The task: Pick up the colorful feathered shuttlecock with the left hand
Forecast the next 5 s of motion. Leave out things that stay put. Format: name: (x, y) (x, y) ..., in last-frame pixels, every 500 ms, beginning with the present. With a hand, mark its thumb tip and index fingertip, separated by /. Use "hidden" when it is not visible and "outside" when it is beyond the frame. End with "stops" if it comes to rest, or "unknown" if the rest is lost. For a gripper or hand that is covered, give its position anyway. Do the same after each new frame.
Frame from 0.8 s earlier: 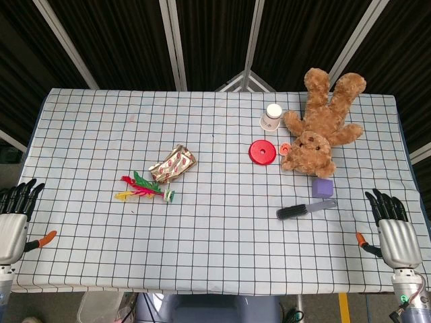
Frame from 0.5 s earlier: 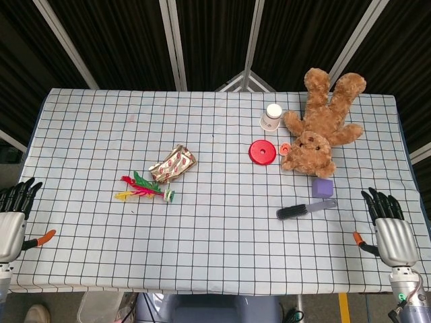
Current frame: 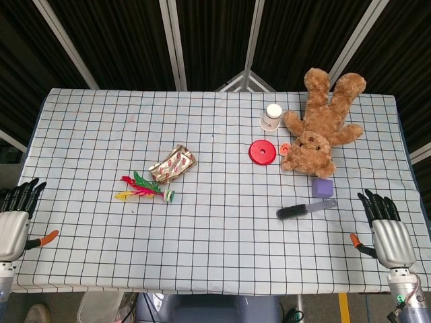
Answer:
colorful feathered shuttlecock: (145, 188) (145, 188) (145, 188) (145, 188) (145, 188) (145, 188) (145, 188) (144, 187) (140, 180) (136, 172) (146, 178)
left robot hand: (58, 231)/(46, 182) (69, 219)/(62, 174) (102, 198)/(103, 170) (121, 197)/(123, 175) (134, 196)/(136, 180) (139, 199)/(141, 184) (143, 197)/(144, 188) (143, 193)/(144, 188) (144, 184)/(146, 181) (146, 177)/(151, 173) (156, 184)/(162, 180)

